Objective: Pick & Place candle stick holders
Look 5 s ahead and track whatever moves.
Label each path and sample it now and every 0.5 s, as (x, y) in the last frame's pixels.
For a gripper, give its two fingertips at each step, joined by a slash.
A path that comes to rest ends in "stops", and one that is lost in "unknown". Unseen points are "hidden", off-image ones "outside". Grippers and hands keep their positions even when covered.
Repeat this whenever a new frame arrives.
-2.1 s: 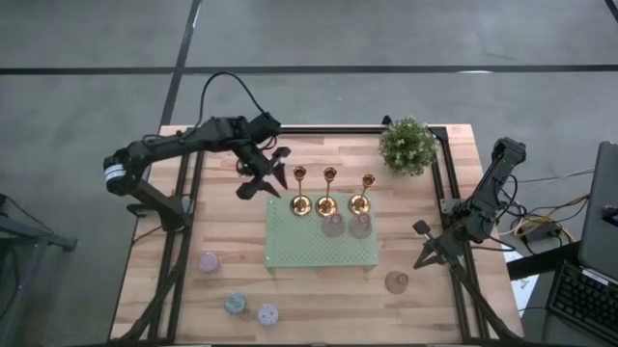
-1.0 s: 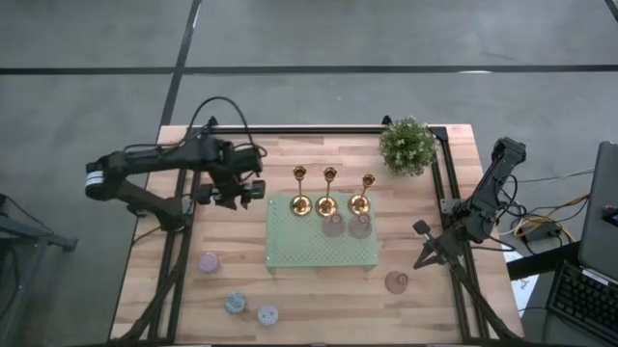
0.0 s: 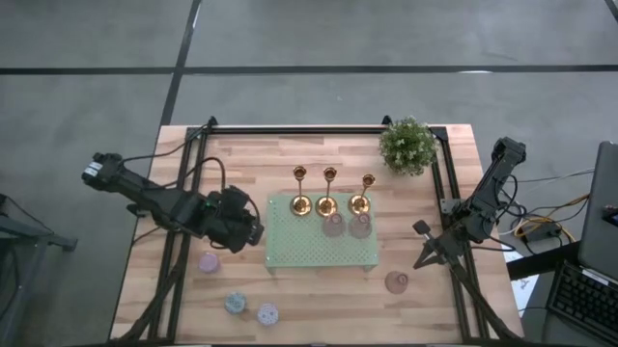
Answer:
robot's left gripper: (251, 210)/(259, 216) (257, 205)/(264, 213) (274, 205)/(279, 215) (278, 230)/(280, 241) (275, 264)/(276, 276) (281, 278)/(280, 290) (289, 285)/(288, 298) (297, 285)/(296, 298) stops
robot's right gripper: (414, 268)/(414, 268) (414, 268)/(414, 268) (414, 268)/(414, 268) (414, 268)/(414, 268) (414, 268)/(414, 268) (414, 268)/(414, 268) (414, 268)/(414, 268) (414, 268)/(414, 268) (421, 267)/(421, 267) (426, 284)/(426, 284) (411, 286)/(411, 286)

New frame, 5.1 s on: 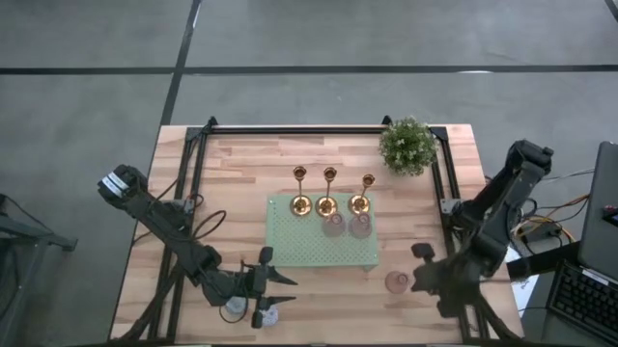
pink glass candle holder: (397, 282) (397, 282) (397, 282) (396, 287) (394, 291) (393, 296) (383, 295) (376, 290) (368, 286) (366, 289) (364, 289)
robot's left gripper: (297, 284)/(296, 297) (297, 284)/(296, 297) (297, 284)/(296, 297) (296, 284)/(296, 296) (298, 281)/(297, 294) (302, 274)/(301, 287) (321, 264)/(323, 284) (345, 266)/(348, 287) (360, 269)/(363, 290) (368, 270)/(371, 291) (369, 272)/(371, 292)
robot's right gripper: (412, 291)/(412, 290) (411, 292)/(410, 289) (409, 291)/(406, 280) (408, 286)/(406, 280) (406, 286)/(406, 284) (402, 297)/(401, 296) (392, 296)/(391, 295) (387, 292)/(386, 291) (381, 288)/(380, 287) (378, 291)/(377, 290) (374, 289)/(373, 288)

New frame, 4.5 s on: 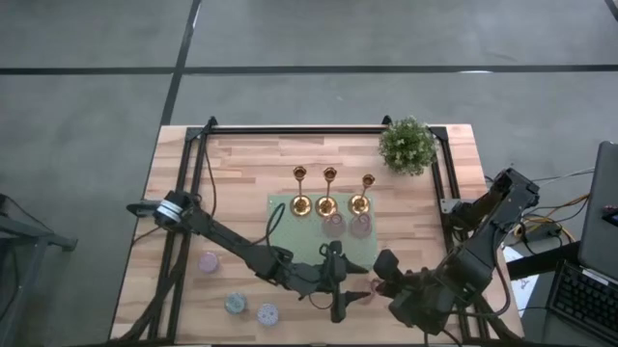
pink glass candle holder: (366, 289) (364, 289) (362, 290) (360, 290) (359, 290) (359, 290) (354, 287) (336, 273) (317, 259) (311, 247) (308, 235)
robot's left gripper: (368, 270)/(371, 291) (369, 272)/(371, 292) (370, 274)/(371, 291) (370, 278)/(371, 288) (370, 277)/(371, 287) (369, 278)/(370, 288) (363, 278)/(364, 288) (352, 274)/(354, 284) (321, 248)/(325, 256) (295, 222)/(300, 230) (302, 211)/(307, 217)
robot's right gripper: (378, 291)/(377, 290) (374, 289)/(373, 288) (372, 290)/(371, 289) (373, 291)/(370, 287) (372, 289)/(368, 282) (391, 294)/(386, 284) (409, 310)/(408, 309) (416, 314)/(416, 314) (412, 309)/(412, 309) (412, 305)/(412, 305) (410, 304)/(410, 304)

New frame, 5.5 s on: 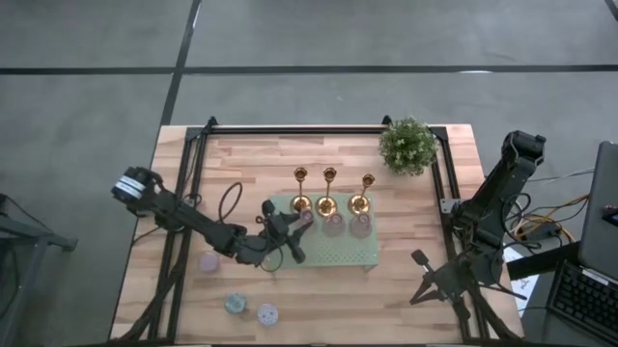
robot's left gripper: (307, 212)/(312, 218) (312, 217)/(317, 224) (312, 217)/(316, 224) (310, 217)/(316, 226) (303, 222)/(312, 239) (287, 246)/(292, 268) (288, 298)/(291, 325) (273, 315)/(280, 337) (264, 310)/(273, 330) (264, 307)/(273, 327) (268, 306)/(277, 326)

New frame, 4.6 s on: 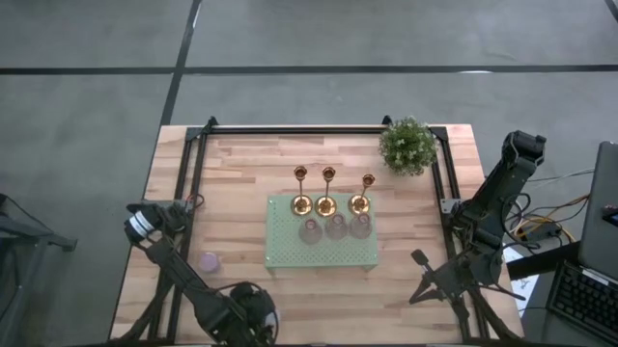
lavender patterned candle tin: (269, 315) (271, 315) (271, 315) (272, 315) (274, 313) (276, 311) (276, 311) (279, 311) (287, 316) (299, 304) hidden
robot's left gripper: (265, 308)/(274, 328) (268, 306)/(277, 325) (271, 306)/(279, 326) (272, 306)/(280, 326) (277, 302)/(287, 321) (272, 304)/(284, 326) (273, 304)/(284, 325) (275, 304)/(285, 322) (285, 309)/(294, 329) (298, 294)/(305, 316) (316, 266)/(323, 289)

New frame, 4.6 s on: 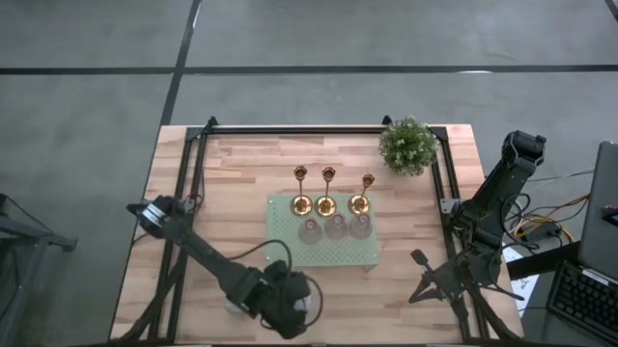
lavender patterned candle tin: (301, 302) hidden hidden hidden hidden hidden hidden hidden (317, 248) stops
robot's left gripper: (300, 288)/(307, 310) (318, 261)/(325, 284) (318, 247)/(325, 268) (313, 241)/(321, 262) (313, 241)/(320, 262) (313, 240)/(321, 261) (312, 237)/(323, 260) (310, 247)/(319, 270) (308, 238)/(318, 261) (290, 249)/(300, 273) (254, 284)/(268, 306)

